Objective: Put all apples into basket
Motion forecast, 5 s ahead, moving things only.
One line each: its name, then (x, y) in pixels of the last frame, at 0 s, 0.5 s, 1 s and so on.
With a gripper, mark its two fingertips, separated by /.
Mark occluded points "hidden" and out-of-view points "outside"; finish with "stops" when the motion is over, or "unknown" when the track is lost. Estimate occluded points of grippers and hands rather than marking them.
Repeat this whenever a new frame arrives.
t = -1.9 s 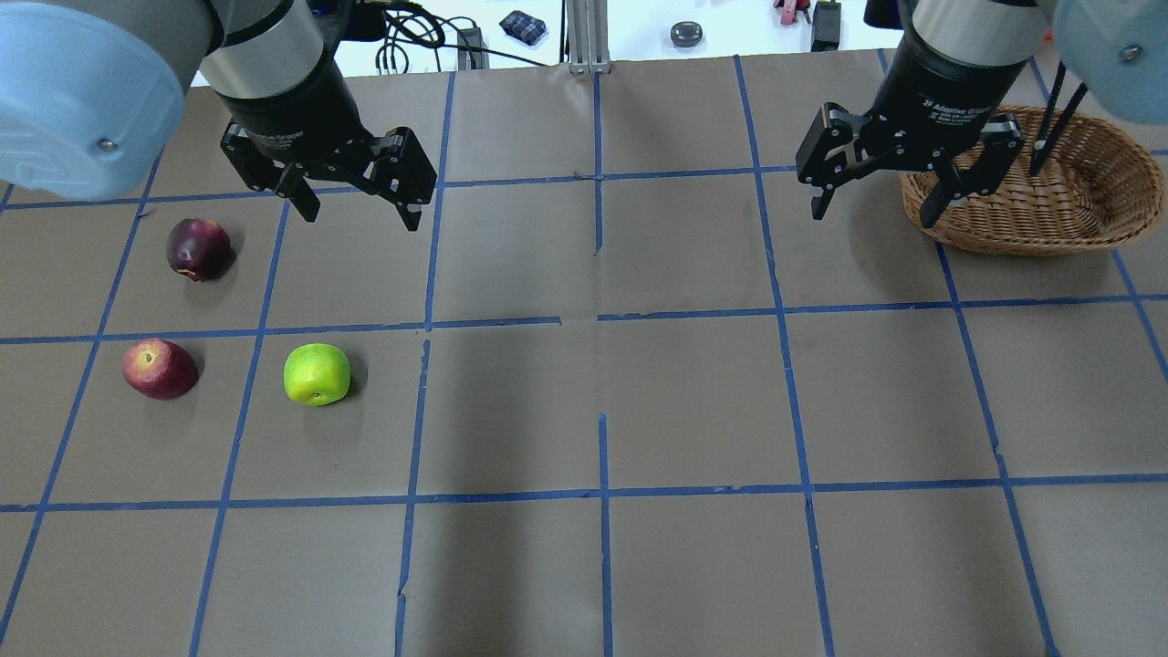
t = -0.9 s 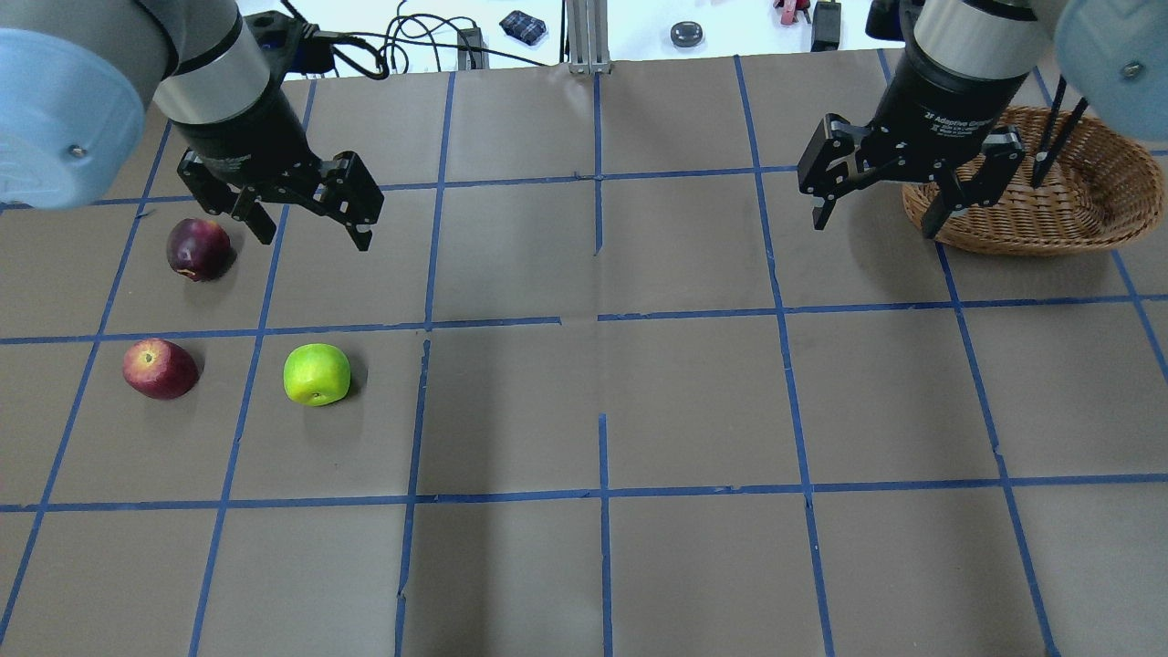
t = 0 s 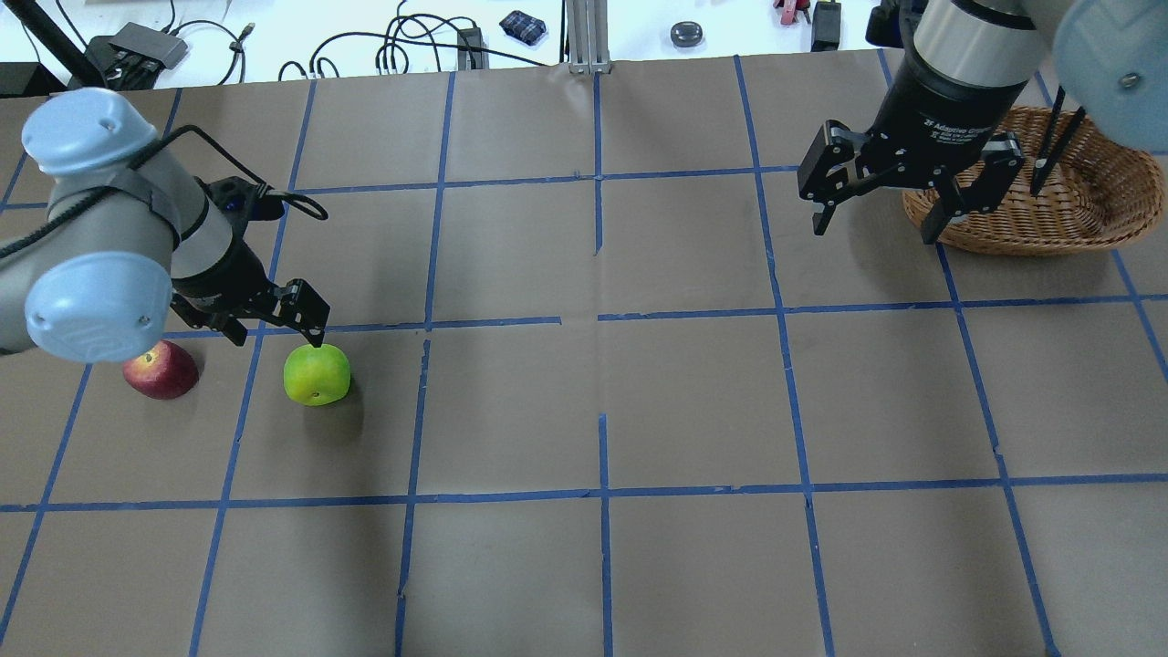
green apple: (318, 374) (317, 373) (315, 361) (405, 338) (537, 309) (572, 310) (605, 312) (606, 312) (606, 312) (638, 281) (687, 233)
robot's left gripper: (256, 349)/(325, 349) (283, 382)/(346, 378) (291, 374)/(347, 368) (352, 334)/(407, 319) (514, 325)/(564, 295) (570, 333)/(617, 299) (502, 298)/(562, 266) (278, 290)/(352, 288) (122, 321)/(183, 336) (114, 347)/(170, 364) (140, 362)/(192, 377)
robot's right gripper: (820, 232)/(920, 240) (818, 248)/(917, 256) (819, 252)/(917, 260) (820, 245)/(918, 254) (863, 226)/(961, 242) (879, 235)/(972, 254) (835, 225)/(920, 239) (695, 245)/(772, 239) (576, 299)/(639, 280) (568, 326)/(628, 305) (581, 324)/(638, 305)

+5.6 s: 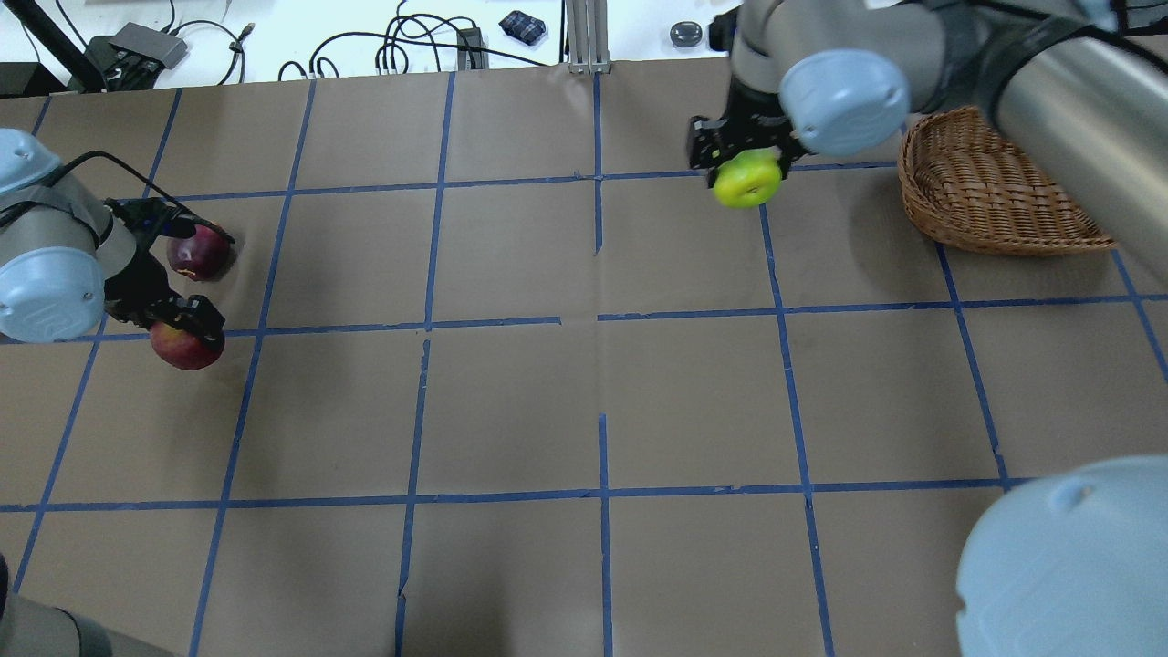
green apple: (746, 175) (1003, 150) (1098, 176) (1101, 191) (1102, 197) (1102, 197) (1102, 197) hidden hidden (1102, 197) (1102, 197)
red apple: (186, 339) (349, 319) (518, 312) (593, 318) (606, 318) (606, 318) (606, 318) (604, 318) (600, 318) (599, 313) (656, 247)
robot's left gripper: (176, 337)/(222, 345) (323, 319)/(375, 315) (494, 323)/(543, 302) (573, 330)/(618, 305) (550, 308)/(609, 280) (402, 266)/(466, 249) (213, 243)/(277, 246) (157, 221)/(212, 237) (160, 237)/(210, 253) (176, 248)/(223, 261) (185, 255)/(224, 264)
robot's right gripper: (714, 185)/(778, 178) (977, 142)/(1048, 140) (1063, 181)/(1130, 174) (1068, 191)/(1138, 184) (1068, 171)/(1143, 164) (952, 139)/(1026, 136) (736, 175)/(809, 185) (611, 272)/(680, 285) (562, 322)/(625, 333) (567, 318)/(628, 329) (611, 254)/(663, 268)

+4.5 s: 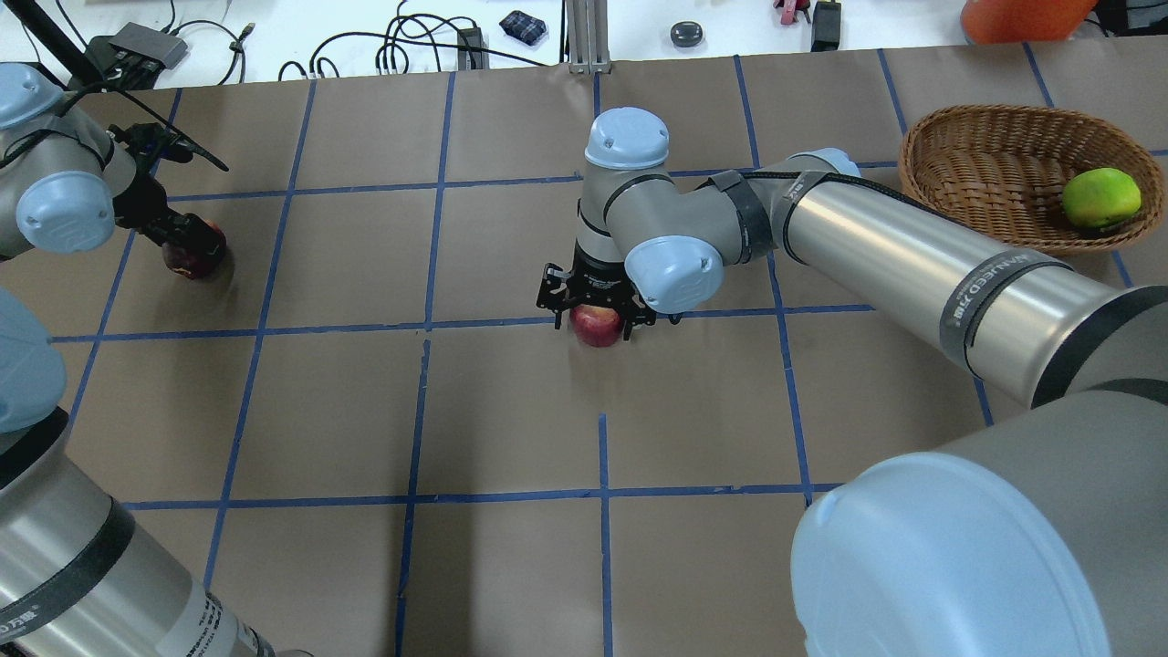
red apple: (597, 318) (644, 257) (790, 178) (909, 187) (1028, 197) (1032, 204) stops
dark purple-red apple: (195, 248) (201, 248) (279, 265) (423, 285) (567, 306) (594, 320) stops
robot's left gripper: (175, 247)/(223, 260) (184, 255)/(222, 264) (253, 280)/(296, 276) (410, 307)/(459, 287) (552, 331)/(597, 304) (574, 335)/(627, 304) (516, 300)/(583, 275) (409, 267)/(494, 261) (329, 242)/(419, 245) (318, 220)/(409, 222) (317, 222)/(407, 225)
robot's right gripper: (566, 321)/(628, 332) (606, 263)/(658, 276) (771, 160)/(830, 173) (953, 163)/(1013, 169) (1000, 202)/(1056, 205) (1006, 208)/(1064, 212) (993, 172)/(1065, 174) (816, 175)/(889, 175) (659, 254)/(730, 258) (572, 304)/(637, 314) (563, 325)/(625, 336)

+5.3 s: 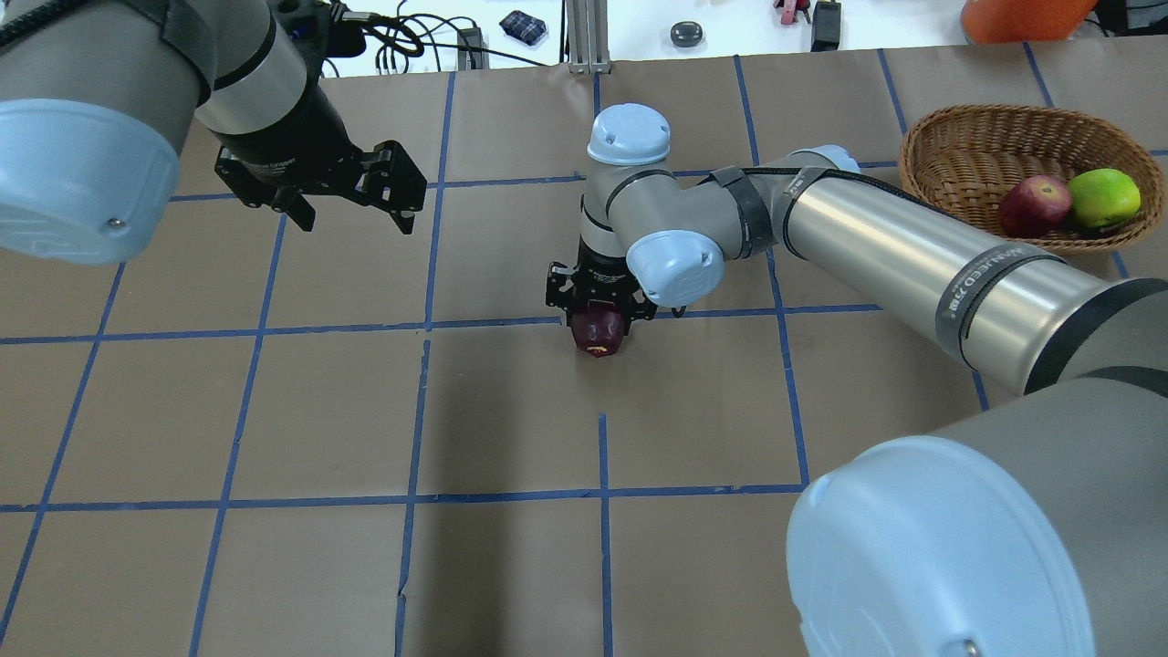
dark purple-red apple: (599, 325) (752, 254) (906, 184) (959, 169) (969, 179) (978, 188) (980, 190) (980, 190) (980, 190) hidden hidden
robot's right gripper: (571, 323)/(628, 332) (643, 234)/(696, 245) (867, 157)/(926, 162) (948, 180)/(1004, 181) (947, 186)/(1005, 185) (962, 170)/(1037, 171) (906, 171)/(996, 178) (820, 203)/(917, 210) (828, 239)/(927, 246) (844, 238)/(947, 246) (849, 246)/(954, 255)

